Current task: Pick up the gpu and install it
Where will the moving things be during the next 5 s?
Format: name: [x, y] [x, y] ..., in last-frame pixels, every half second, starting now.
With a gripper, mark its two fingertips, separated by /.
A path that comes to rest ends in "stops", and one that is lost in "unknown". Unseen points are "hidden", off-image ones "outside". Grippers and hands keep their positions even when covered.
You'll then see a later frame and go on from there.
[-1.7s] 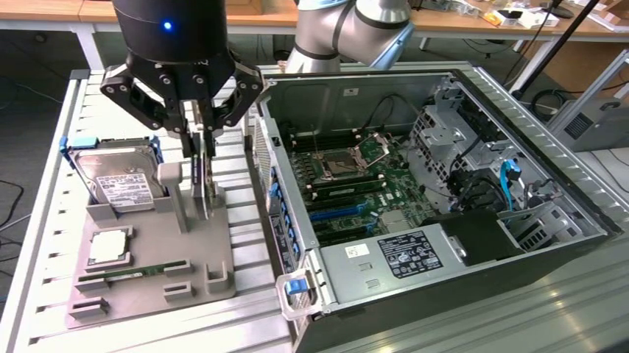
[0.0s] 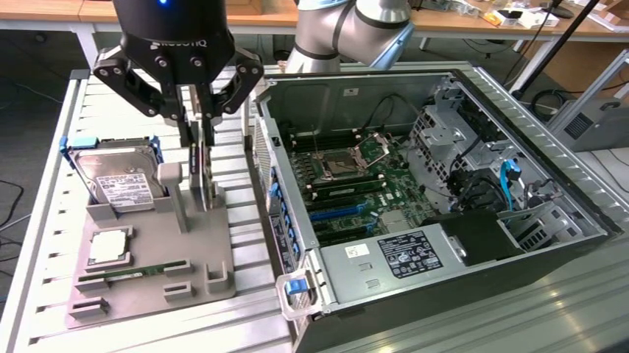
graphics card: [201, 163] [201, 161] [201, 159] [200, 156] [200, 153] [199, 150] [199, 147] [198, 142] [197, 138] [196, 133] [195, 128]
gripper: [207, 139]/[190, 140] [207, 136]/[189, 137] [206, 133]/[189, 134] [206, 130]/[188, 131] [205, 127]/[188, 127] [205, 124]/[187, 125] [205, 121]/[186, 122] [204, 117]/[186, 118] [204, 114]/[185, 115] [203, 108]/[184, 109] [202, 102]/[183, 102]

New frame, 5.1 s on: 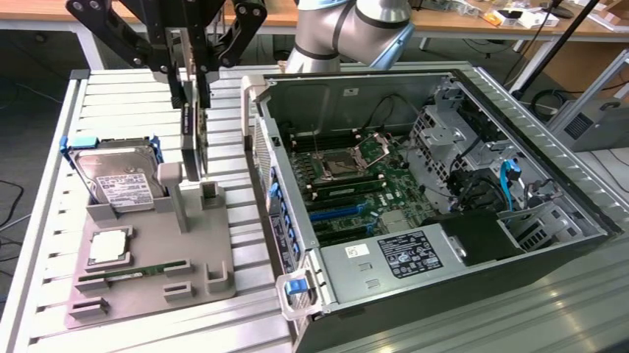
graphics card: [195, 127] [194, 122] [193, 116] [192, 111] [191, 104] [190, 97] [189, 90] [187, 84] [186, 78] [185, 74] [185, 70]
gripper: [202, 101]/[183, 101] [202, 97]/[182, 98] [201, 93]/[181, 94] [200, 86]/[180, 86] [199, 76]/[178, 76] [197, 58]/[175, 58] [196, 53]/[174, 53] [196, 49]/[173, 49] [195, 45]/[173, 44] [194, 40]/[172, 40] [194, 36]/[171, 36]

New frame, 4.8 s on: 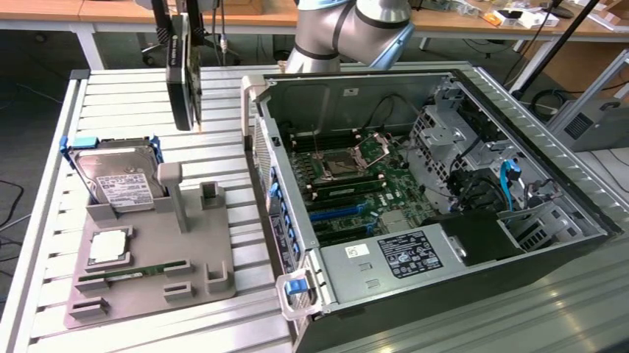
graphics card: [185, 72] [184, 68] [184, 64] [183, 60] [183, 56] [184, 56] [187, 58] [195, 66] [200, 76] [204, 88] [218, 96]
gripper: [194, 38]/[171, 37] [194, 34]/[171, 33] [193, 29]/[170, 29] [193, 25]/[169, 24] [192, 19]/[168, 18] [192, 19]/[168, 19] [198, 22]/[175, 21] [205, 30]/[182, 29] [208, 46]/[186, 45] [212, 59]/[190, 59] [224, 72]/[204, 72]

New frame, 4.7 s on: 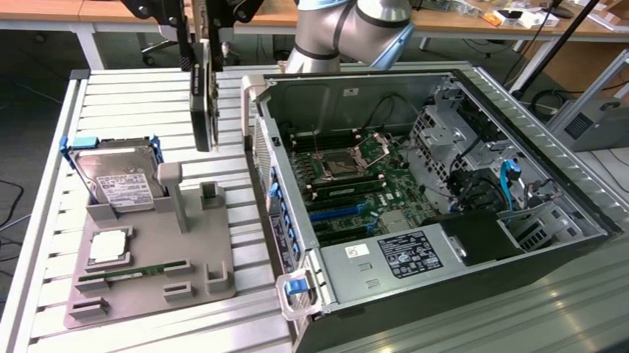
graphics card: [205, 92] [227, 99] [244, 106] [255, 113] [265, 119] [268, 123] [270, 127] [273, 130] [277, 130] [282, 130] [286, 130]
gripper: [214, 65]/[193, 65] [233, 75]/[213, 75] [255, 84]/[236, 84] [270, 96]/[252, 96] [272, 105]/[255, 105] [274, 113]/[257, 114] [276, 115]/[260, 115] [277, 115]/[261, 115] [280, 115]/[264, 116] [286, 115]/[270, 116] [291, 115]/[275, 115]

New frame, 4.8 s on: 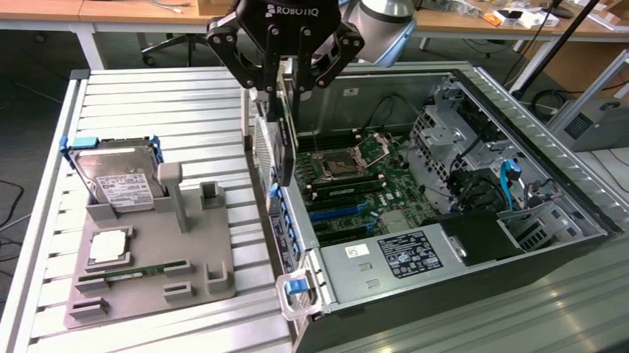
graphics card: [284, 130] [289, 130] [295, 130] [299, 131] [304, 131] [308, 131] [312, 132] [316, 132] [320, 132] [325, 132] [329, 132]
gripper: [289, 115]/[273, 115] [293, 115]/[277, 115] [298, 115]/[282, 115] [303, 115]/[287, 115] [309, 114]/[294, 115] [312, 114]/[297, 115] [316, 114]/[300, 114] [319, 114]/[304, 114] [323, 114]/[308, 114] [327, 114]/[312, 114] [332, 114]/[317, 114]

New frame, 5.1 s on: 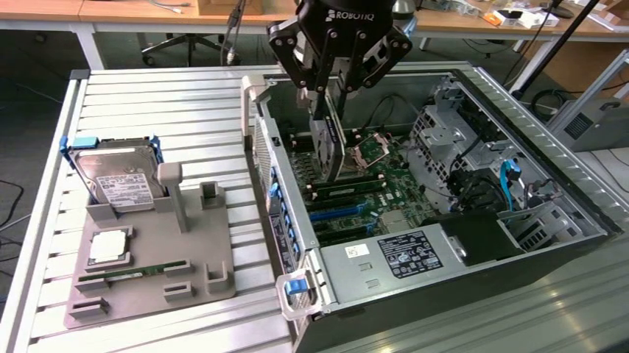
graphics card: [330, 132] [333, 132] [337, 132] [341, 132] [345, 132] [349, 132] [353, 132] [357, 132] [362, 132] [367, 133] [371, 133]
gripper: [333, 114]/[318, 114] [336, 113]/[321, 114] [340, 113]/[325, 114] [344, 113]/[330, 113] [349, 113]/[335, 113] [352, 113]/[338, 113] [357, 113]/[343, 113] [360, 113]/[346, 113] [365, 113]/[351, 113] [371, 113]/[357, 113] [376, 113]/[363, 114]

